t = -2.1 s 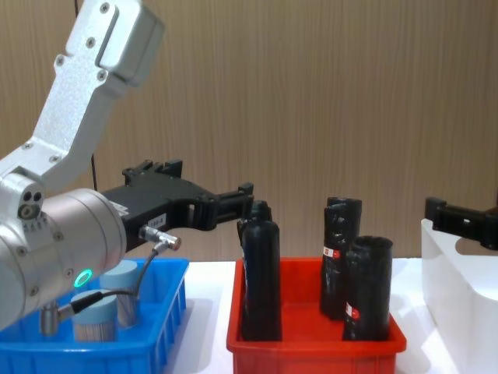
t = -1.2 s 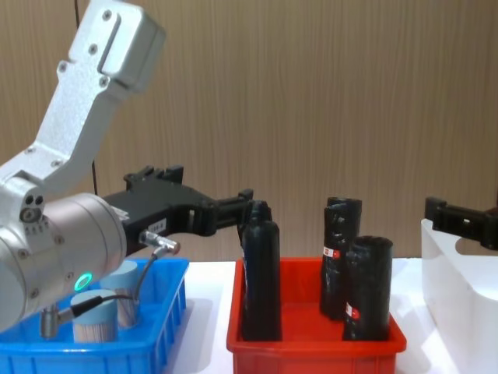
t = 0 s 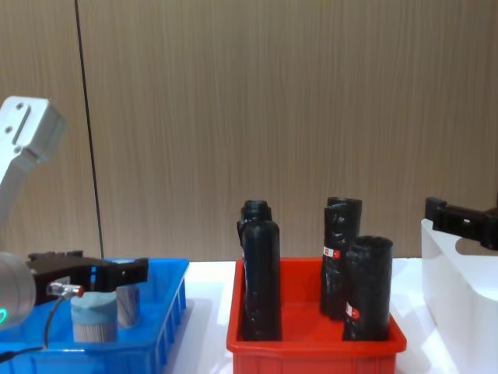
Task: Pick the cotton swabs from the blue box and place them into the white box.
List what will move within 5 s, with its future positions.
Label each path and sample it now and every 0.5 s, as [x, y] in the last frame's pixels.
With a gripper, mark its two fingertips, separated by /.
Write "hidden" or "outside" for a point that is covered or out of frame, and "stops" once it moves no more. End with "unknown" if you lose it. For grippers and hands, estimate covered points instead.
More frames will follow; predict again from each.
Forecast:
clear swab jar with blue lid: [95, 324] [95, 324] [95, 324] [96, 323] [96, 323] [104, 306] [130, 274] [165, 240] [204, 229] [241, 238] [260, 245]
left gripper: [144, 270]/[79, 261] [129, 290]/[68, 284] [125, 297]/[74, 292] [121, 304]/[79, 299] [118, 308]/[80, 303] [124, 289]/[87, 285] [148, 256]/[112, 251] [180, 222]/[146, 216] [215, 210]/[186, 204] [247, 216]/[224, 208] [262, 222]/[243, 213]

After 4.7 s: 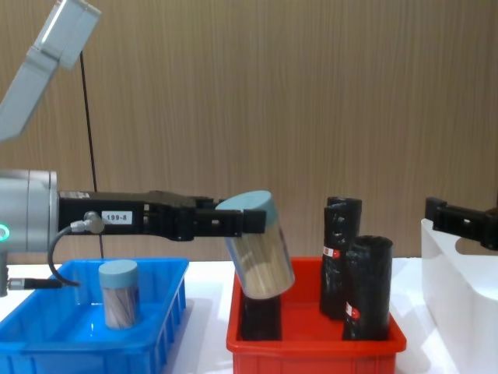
clear swab jar with blue lid: [256, 244] [263, 246] [270, 249] [274, 250] [274, 250] [274, 250] [274, 250] [271, 251] [268, 252] [275, 249] [298, 241]
left gripper: [259, 221]/[240, 213] [264, 222]/[245, 214] [269, 224]/[250, 215] [272, 224]/[254, 216] [272, 224]/[254, 216] [272, 224]/[254, 216] [272, 224]/[254, 216] [272, 224]/[254, 216] [272, 224]/[254, 216] [272, 225]/[252, 215] [273, 226]/[249, 213]
right gripper: [430, 209]/[496, 199] [417, 219]/[482, 203] [404, 229]/[466, 207] [381, 243]/[437, 215] [340, 263]/[386, 230] [305, 271]/[346, 237] [284, 278]/[325, 244] [270, 279]/[306, 250] [257, 279]/[288, 255] [258, 275]/[285, 255] [280, 266]/[307, 247]

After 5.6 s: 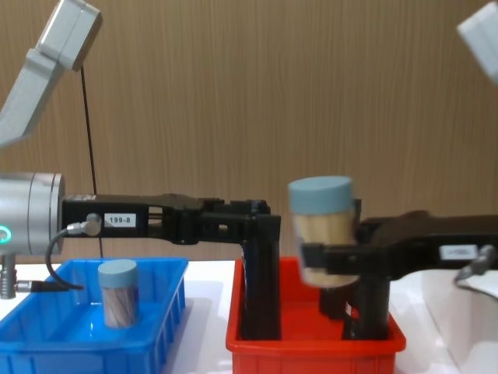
clear swab jar with blue lid: [324, 231] [427, 195] [496, 176] hidden hidden hidden hidden hidden hidden hidden hidden
left gripper: [274, 228]/[246, 210] [274, 228]/[246, 210] [274, 228]/[246, 210] [274, 228]/[246, 210] [274, 228]/[246, 210] [276, 231]/[247, 213] [284, 241]/[246, 218] [286, 241]/[237, 216] [279, 233]/[224, 206] [271, 224]/[209, 196] [258, 207]/[189, 179]
right gripper: [307, 256]/[334, 238] [405, 218]/[433, 205] [475, 196]/[496, 187] outside outside outside [470, 241]/[496, 232] [442, 228]/[496, 217] [434, 216]/[496, 206] [430, 209]/[496, 199] [430, 209]/[496, 199]

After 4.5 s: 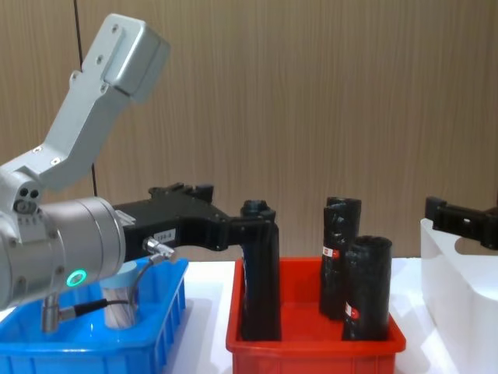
black garbage bag roll: [367, 302] [367, 302] [367, 302] [367, 302] [367, 302] [367, 302] [367, 302] [367, 302] [366, 298] [369, 262] [406, 188]
left gripper: [271, 224]/[209, 196] [258, 207]/[189, 179] [251, 198]/[178, 171] stops
right gripper: [430, 209]/[496, 199] [430, 209]/[496, 199] [430, 209]/[496, 199] [420, 219]/[487, 206] [397, 244]/[460, 225] [378, 257]/[434, 238] [361, 266]/[408, 249] [344, 276]/[382, 260] [341, 271]/[375, 258] [348, 225]/[383, 217] [392, 147]/[429, 144]

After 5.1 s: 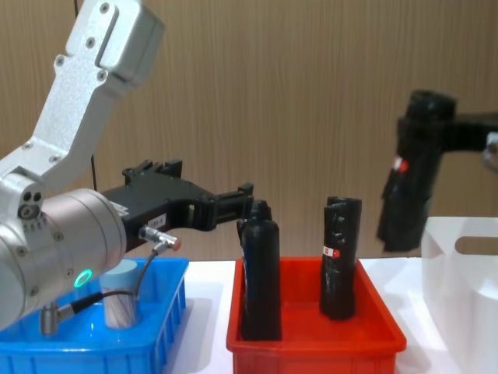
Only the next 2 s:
black garbage bag roll: [416, 171] [472, 137] [486, 178] [496, 253] [496, 324]
right gripper: [403, 130]/[440, 128] [461, 95]/[496, 96] [472, 139]/[496, 138] [467, 182]/[496, 180] [464, 190]/[496, 185]

